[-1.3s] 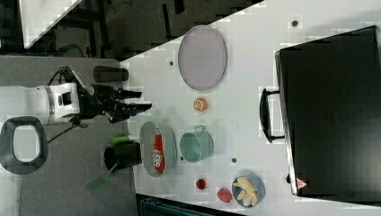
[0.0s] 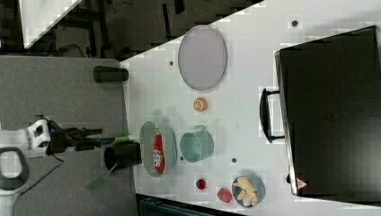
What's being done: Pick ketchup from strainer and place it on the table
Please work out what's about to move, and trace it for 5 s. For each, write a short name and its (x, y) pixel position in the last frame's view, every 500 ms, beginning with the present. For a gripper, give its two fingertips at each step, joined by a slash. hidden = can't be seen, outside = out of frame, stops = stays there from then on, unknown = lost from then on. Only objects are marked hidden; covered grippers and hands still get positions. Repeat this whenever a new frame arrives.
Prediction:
red ketchup bottle: (158, 152) (158, 152) (158, 152) (158, 152) (158, 152) (155, 153) (135, 155) (110, 153) (130, 135) (149, 116) (172, 113)
black robot gripper: (114, 140)/(102, 131) (116, 149)/(109, 145) (126, 152)/(121, 151) (142, 151)/(136, 150) (157, 150)/(151, 149) (161, 152)/(155, 151) (142, 155)/(137, 153) (117, 153)/(112, 152) (138, 134)/(132, 133) (159, 115)/(153, 113) (180, 114)/(174, 112)

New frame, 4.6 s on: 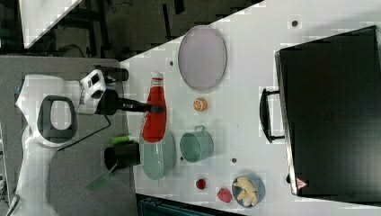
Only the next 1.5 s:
red ketchup bottle: (155, 110) (179, 114) (203, 118) (224, 121)
black robot gripper: (165, 110)/(158, 108) (186, 116)/(179, 114) (206, 121)/(201, 120) (224, 126)/(219, 125)

